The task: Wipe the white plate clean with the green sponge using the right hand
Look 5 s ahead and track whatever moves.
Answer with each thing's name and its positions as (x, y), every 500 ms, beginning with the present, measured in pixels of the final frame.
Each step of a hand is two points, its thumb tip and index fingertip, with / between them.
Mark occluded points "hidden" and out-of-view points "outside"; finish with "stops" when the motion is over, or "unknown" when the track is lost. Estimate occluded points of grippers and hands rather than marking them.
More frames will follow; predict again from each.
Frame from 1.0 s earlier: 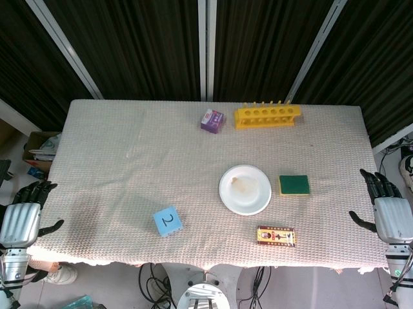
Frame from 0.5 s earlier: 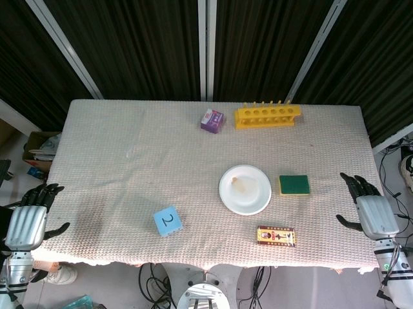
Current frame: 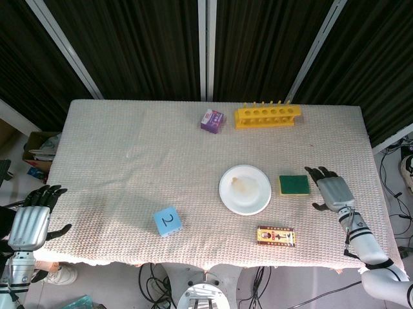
green and yellow sponge: (294, 185) (293, 185) (292, 184) (289, 180) (269, 178) (245, 178) (237, 185) (247, 187) (251, 184) (249, 183) (240, 188)
left robot hand: (70, 225)/(66, 190) (68, 223)/(64, 188) (66, 223)/(62, 188) (66, 223)/(63, 188) (66, 225)/(62, 190) (62, 226)/(56, 192) (62, 226)/(56, 192) (63, 225)/(57, 192) (63, 225)/(57, 191) (61, 226)/(55, 192) (60, 227)/(53, 192)
right robot hand: (314, 204)/(305, 167) (303, 195)/(294, 168) (299, 193)/(291, 173) (298, 186)/(288, 169) (276, 183)/(263, 167) (249, 184)/(236, 168) (241, 191)/(228, 177) (250, 193)/(238, 179) (254, 191)/(243, 177) (251, 190)/(241, 175) (242, 194)/(232, 181)

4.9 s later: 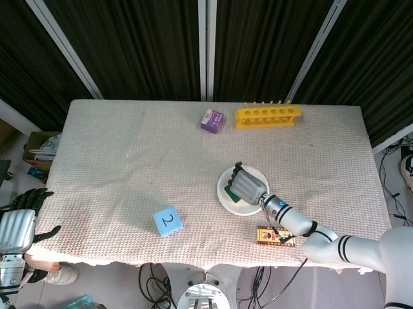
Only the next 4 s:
green and yellow sponge: (238, 190) (250, 179) (234, 182) (251, 176) (238, 182) (238, 181) (268, 164) (274, 152) (267, 147)
white plate: (243, 190) (254, 183) (240, 183) stops
left robot hand: (60, 227)/(54, 192) (58, 227)/(51, 192) (57, 227)/(50, 193) (59, 227)/(51, 193) (58, 227)/(51, 194) (59, 226)/(52, 192) (64, 223)/(58, 189) (65, 223)/(59, 189) (67, 222)/(62, 187)
right robot hand: (239, 196)/(229, 183) (251, 185)/(242, 172) (237, 189)/(226, 174) (252, 182)/(242, 167) (239, 189)/(229, 175) (242, 187)/(230, 173) (274, 170)/(263, 153) (280, 162)/(271, 142) (279, 166)/(267, 133)

